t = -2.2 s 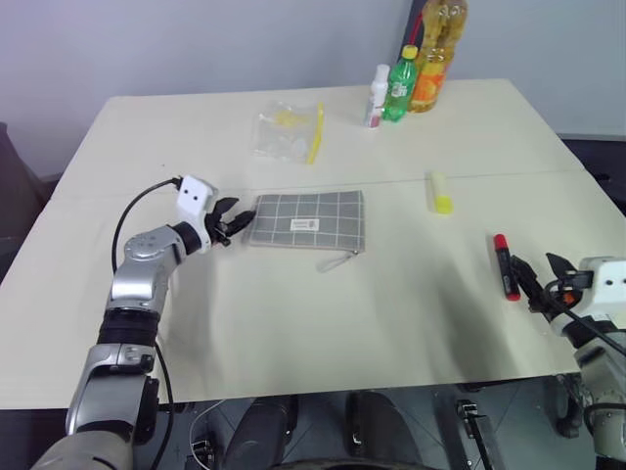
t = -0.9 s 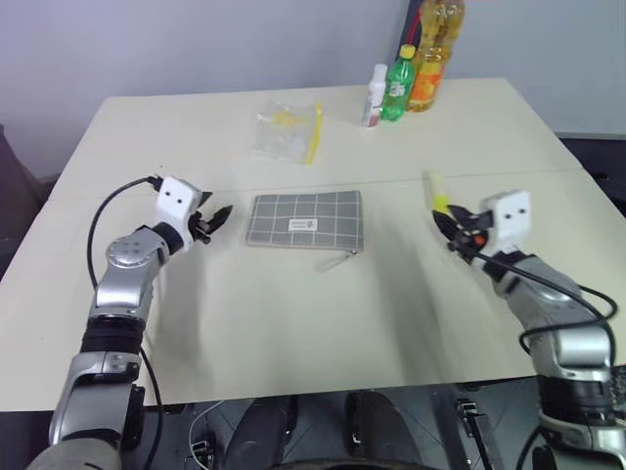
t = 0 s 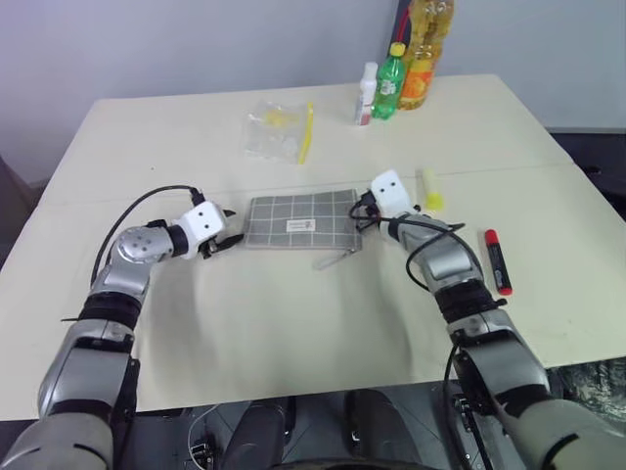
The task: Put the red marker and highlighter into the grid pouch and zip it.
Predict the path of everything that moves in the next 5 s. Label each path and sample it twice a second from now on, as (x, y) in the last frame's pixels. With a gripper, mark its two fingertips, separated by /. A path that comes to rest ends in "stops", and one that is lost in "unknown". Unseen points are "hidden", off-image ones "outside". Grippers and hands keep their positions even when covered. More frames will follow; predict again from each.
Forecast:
gray grid pouch: (303, 220) (306, 222) (307, 223) (310, 223) (320, 206) (330, 194) (335, 194) (336, 203) (347, 206) (362, 204) (355, 192)
left gripper: (236, 212)/(245, 235) (252, 215)/(254, 242) (266, 218)/(262, 248) (273, 226)/(272, 244) (283, 219)/(286, 223) (293, 210)/(296, 212) (298, 211)/(301, 213) (303, 215)/(307, 217) (315, 218)/(318, 220) (326, 219)/(329, 222) (320, 211)/(323, 214)
right gripper: (355, 225)/(359, 199) (350, 226)/(353, 198) (349, 228)/(350, 199) (349, 229)/(351, 201) (374, 211)/(397, 193) (382, 194)/(417, 181) (374, 188)/(398, 178) (362, 204)/(369, 200) (343, 227)/(352, 216) (330, 248)/(346, 225) (373, 228)/(398, 203)

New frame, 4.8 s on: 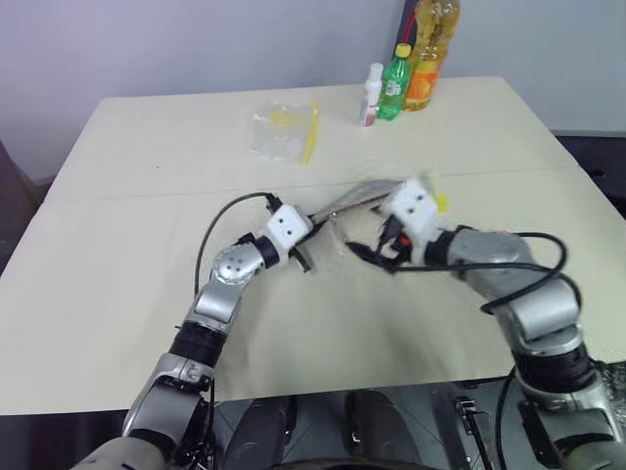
gray grid pouch: (360, 198) (347, 182) (343, 179) (346, 182) (355, 179) (357, 202) (366, 233) (386, 218) (399, 214) (397, 209) (394, 209)
yellow highlighter: (436, 191) (439, 192) (442, 189) (424, 189) (410, 191) (407, 214) (381, 249) (394, 217) (407, 216) (401, 208) (400, 208)
black marker with red cap: hidden hidden hidden (506, 266) (506, 266) (506, 266) (506, 266) (506, 266) (508, 266) (498, 226) (464, 220)
left gripper: (325, 215)/(328, 218) (313, 206)/(315, 209) (309, 204)/(311, 207) (310, 206)/(313, 209) (313, 207)/(316, 210) (315, 221)/(318, 225) (335, 242)/(334, 247) (336, 235)/(339, 240) (352, 233)/(356, 237) (348, 224)/(351, 227) (345, 223)/(348, 227)
right gripper: (345, 243)/(372, 210) (415, 205)/(439, 194) (438, 202)/(452, 197) (425, 208)/(442, 197) (413, 211)/(430, 201) (412, 231)/(427, 218) (387, 260)/(389, 240) (439, 258)/(469, 235) (503, 282)/(523, 278) (505, 249)/(518, 242) (477, 241)/(488, 231)

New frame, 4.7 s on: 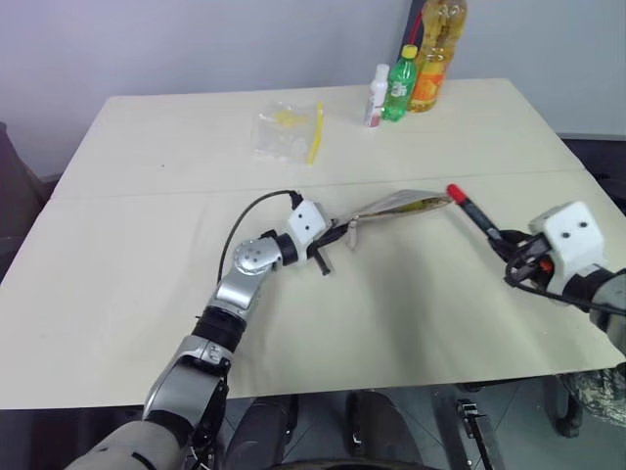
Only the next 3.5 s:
gray grid pouch: (395, 207) (392, 210) (394, 215) (397, 212) (399, 210) (401, 202) (391, 207) (383, 219)
black marker with red cap: (476, 214) (455, 223) (429, 230) (417, 220) (404, 211) (410, 200) hidden hidden
left gripper: (346, 221)/(349, 224) (344, 225)/(347, 229) (345, 229)/(349, 234) (347, 225)/(351, 229) (348, 221)/(352, 224) (354, 214)/(358, 217) (346, 216)/(350, 219) (321, 217)/(332, 229)
right gripper: (488, 239)/(500, 230) (470, 243)/(480, 232) (447, 245)/(456, 232) (431, 245)/(449, 221) (415, 246)/(443, 211) (361, 235)/(380, 222) (407, 220)/(413, 218) (474, 214)/(491, 209)

